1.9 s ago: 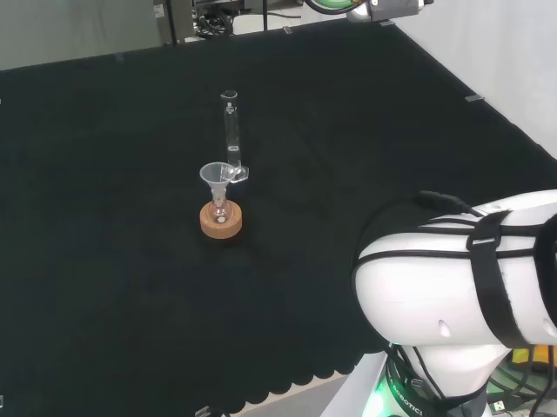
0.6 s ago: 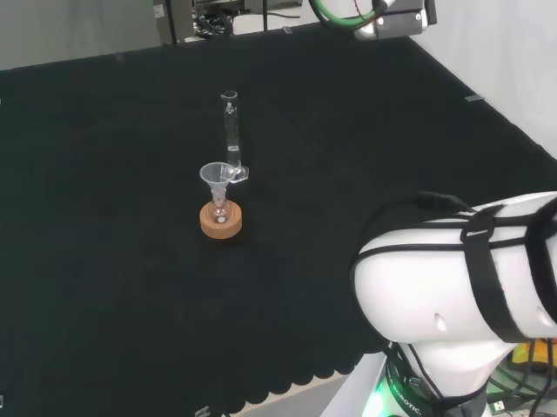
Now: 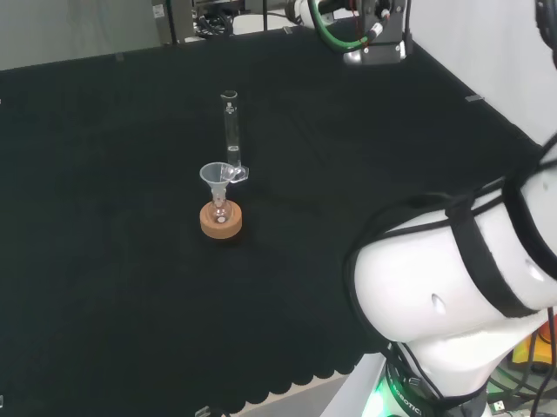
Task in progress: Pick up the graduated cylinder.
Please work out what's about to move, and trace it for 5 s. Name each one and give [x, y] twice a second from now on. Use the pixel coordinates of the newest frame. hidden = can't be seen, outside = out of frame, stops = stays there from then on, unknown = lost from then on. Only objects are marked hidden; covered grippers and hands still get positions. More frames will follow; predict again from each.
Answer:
robot's hand: outside [285, 40] [277, 59] [264, 42] [266, 96] [259, 113] [252, 128] [240, 133] [232, 128] [225, 132] [220, 134]

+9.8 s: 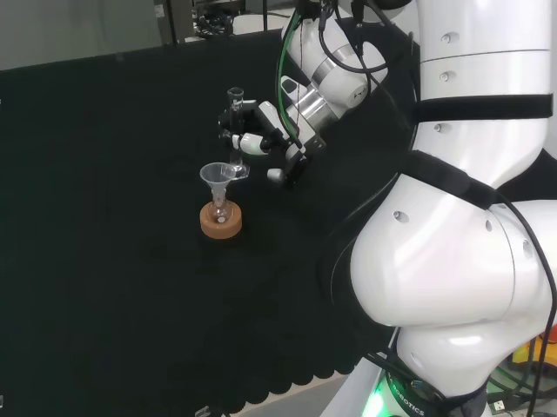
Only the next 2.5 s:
glass graduated cylinder: [237, 135] [238, 133] [240, 131] [245, 127] [250, 120] [256, 120]
robot's hand: [222, 131] [222, 132] [223, 128] [230, 128] [237, 120] [240, 124]

